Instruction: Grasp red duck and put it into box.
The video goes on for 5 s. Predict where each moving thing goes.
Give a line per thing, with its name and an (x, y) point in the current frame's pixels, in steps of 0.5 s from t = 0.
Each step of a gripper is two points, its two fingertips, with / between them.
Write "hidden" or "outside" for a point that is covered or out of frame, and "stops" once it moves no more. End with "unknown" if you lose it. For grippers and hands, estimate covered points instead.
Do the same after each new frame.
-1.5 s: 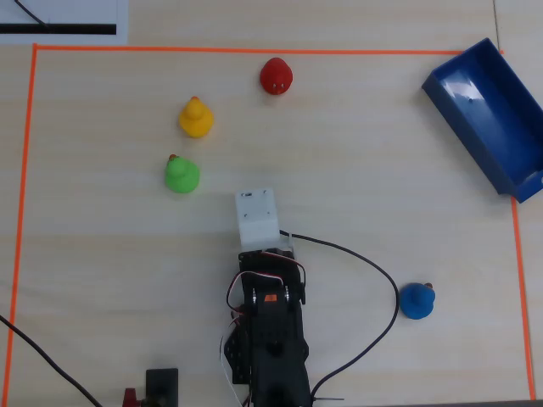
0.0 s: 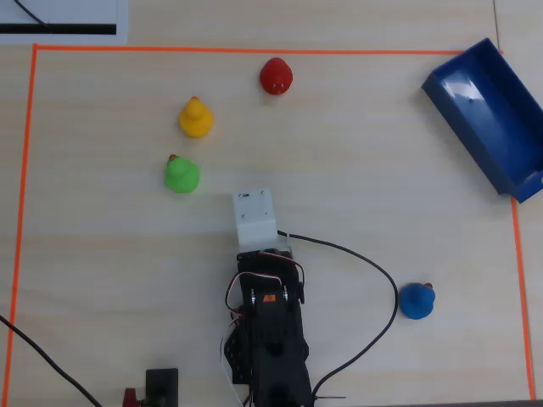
red duck: (276, 76) (276, 76) (276, 76) (276, 76) (276, 76) (276, 76) (278, 76) hidden (369, 81) (412, 88) (456, 96)
gripper: (263, 253)/(263, 253) (264, 205)/(262, 205) (268, 122)/(245, 119) (279, 72)/(255, 64) (290, 69)/(261, 63) (289, 74)/(260, 70) (292, 73)/(284, 72) (306, 67)/(300, 65) (415, 80)/(411, 76) (495, 97)/(491, 93) (492, 102)/(488, 98)

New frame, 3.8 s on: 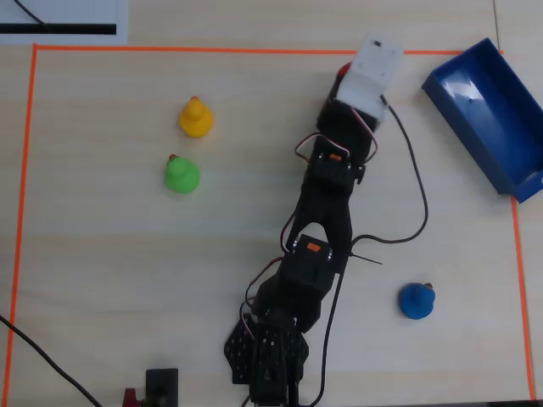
red duck: (351, 78) (395, 85) (438, 93) (482, 100) (478, 100) (473, 100) stops
gripper: (366, 77)/(361, 74) (476, 90)/(472, 85) (490, 104)/(486, 100) (495, 99)/(485, 87) (497, 102)/(491, 90) (424, 161)/(424, 161) (324, 255)/(324, 255) (275, 249)/(275, 249) (267, 251)/(267, 251) (264, 256)/(264, 256) (263, 256)/(263, 256)

